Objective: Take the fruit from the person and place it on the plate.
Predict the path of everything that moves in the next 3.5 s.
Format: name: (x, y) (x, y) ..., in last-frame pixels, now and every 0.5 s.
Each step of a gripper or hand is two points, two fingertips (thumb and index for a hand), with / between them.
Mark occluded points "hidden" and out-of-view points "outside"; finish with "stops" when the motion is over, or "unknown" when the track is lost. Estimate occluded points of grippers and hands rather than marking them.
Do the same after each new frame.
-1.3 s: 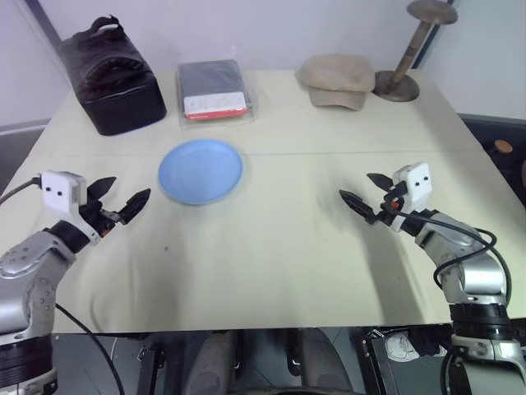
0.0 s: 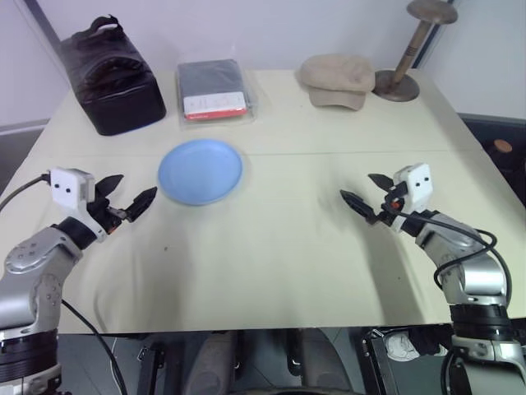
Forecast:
orange fruit: hidden hidden (209, 106) (206, 108) (203, 114) (199, 118) (200, 137) (205, 167)
left gripper: (124, 174)/(157, 187) (124, 174)/(157, 186) (124, 173)/(158, 185) (153, 143)/(183, 158) (189, 110)/(221, 128) (199, 109)/(233, 125) (200, 129)/(229, 144) (205, 160)/(228, 174)
right gripper: (367, 174)/(340, 190) (365, 174)/(338, 190) (361, 174)/(335, 189) (344, 160)/(321, 180) (342, 154)/(318, 176) (346, 155)/(321, 175) stops
human hand: outside outside (200, 94)/(208, 111) (198, 96)/(198, 114) (195, 102)/(194, 118) (199, 95)/(206, 112) (313, 109)/(318, 125) (498, 146)/(505, 152)

